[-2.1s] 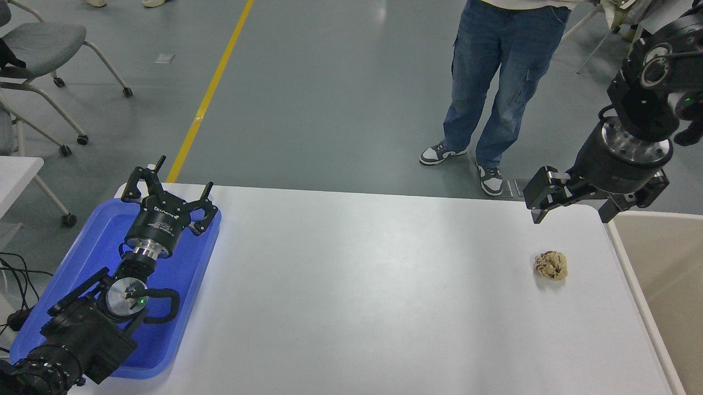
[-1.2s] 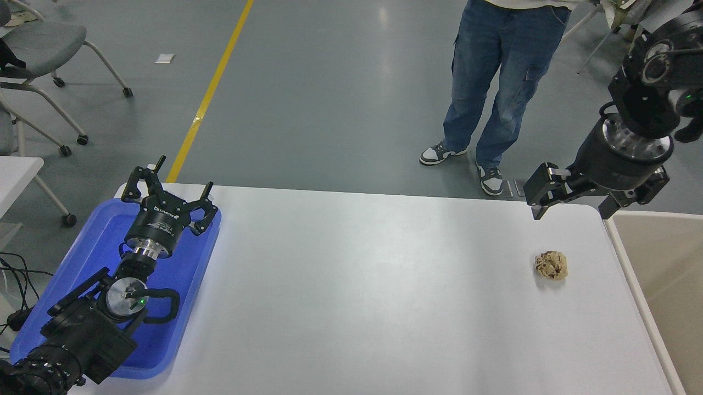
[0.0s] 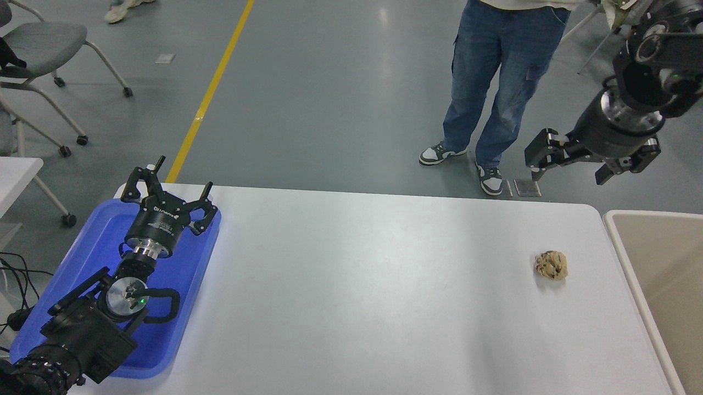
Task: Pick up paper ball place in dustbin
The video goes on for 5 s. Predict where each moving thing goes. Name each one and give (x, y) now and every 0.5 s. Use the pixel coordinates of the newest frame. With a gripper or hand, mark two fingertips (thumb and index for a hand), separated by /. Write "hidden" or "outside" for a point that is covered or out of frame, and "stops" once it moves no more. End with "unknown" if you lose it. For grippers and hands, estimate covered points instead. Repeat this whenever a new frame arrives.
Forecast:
crumpled brown paper ball: (551, 266) (551, 266) (551, 266) (551, 266) (551, 266) (551, 266) (551, 266) (549, 264) (546, 261) (568, 234) (614, 189)
human hand on the left: outside outside outside (436, 18)/(432, 24) (454, 13)/(451, 19) (459, 15)/(456, 22) stops
robot's right gripper: (539, 178)/(598, 182) (552, 141)/(609, 151) (568, 147)/(622, 160) (567, 170)/(615, 186) (553, 199)/(597, 212) (551, 228)/(595, 240) (543, 244)/(585, 258) (547, 254)/(575, 264) (555, 263)/(555, 263) (575, 234)/(575, 234) (635, 188)/(635, 188)

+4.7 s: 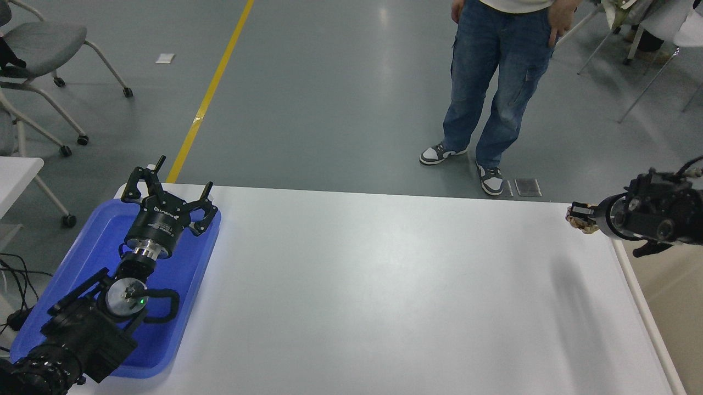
crumpled brown paper ball: (583, 219) (636, 168) (681, 125) (698, 116) hidden hidden hidden hidden hidden hidden hidden
human hand on the left: (460, 16)/(457, 24) (460, 16)/(457, 24) (460, 16)/(457, 24) (461, 16)/(458, 23) (462, 17)/(459, 24) (458, 15)/(455, 22) (440, 13)/(438, 20) (420, 12)/(418, 18) outside (249, 10)/(248, 16) (226, 18)/(224, 25)
human hand on the right: (550, 25)/(551, 46) (550, 25)/(551, 45) (550, 24)/(551, 45) (551, 26)/(552, 47) (551, 27)/(552, 49) (546, 26)/(547, 47) (522, 22)/(523, 42) (476, 18)/(481, 38) (373, 29)/(381, 49) (315, 39)/(327, 58) (266, 36)/(279, 55)
robot's right gripper: (598, 217)/(598, 217) (658, 168)/(658, 168) outside outside outside outside outside outside outside (680, 222)/(694, 265) (656, 110)/(636, 153)

